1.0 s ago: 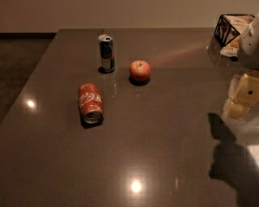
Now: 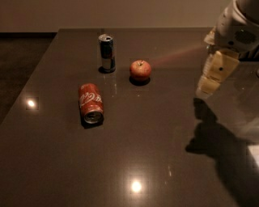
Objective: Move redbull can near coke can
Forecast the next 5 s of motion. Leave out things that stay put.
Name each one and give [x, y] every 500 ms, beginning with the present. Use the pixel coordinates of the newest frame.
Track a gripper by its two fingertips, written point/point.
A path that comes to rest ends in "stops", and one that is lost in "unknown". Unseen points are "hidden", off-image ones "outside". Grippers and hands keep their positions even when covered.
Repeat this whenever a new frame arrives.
blue and silver Red Bull can: [107, 53] [107, 53] [107, 53] [107, 53] [107, 53] [107, 53] [107, 53] [106, 53] [100, 55] [91, 60] [89, 65]
robot gripper: [200, 96]/[205, 40] [166, 79]/[179, 33] [132, 61]/[153, 25] [113, 57]/[135, 25] [102, 55]/[124, 28] [96, 53]/[116, 31] [97, 49]/[107, 38] [97, 47]/[104, 41] [91, 50]/[98, 42] [82, 55]/[89, 47] [80, 61]/[87, 53]

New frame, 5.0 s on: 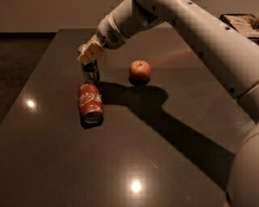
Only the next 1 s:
blue and silver Red Bull can: [89, 65] [90, 68] [90, 72]
robot gripper: [80, 61]/[87, 53] [80, 64]/[87, 56] [80, 68]/[87, 59]

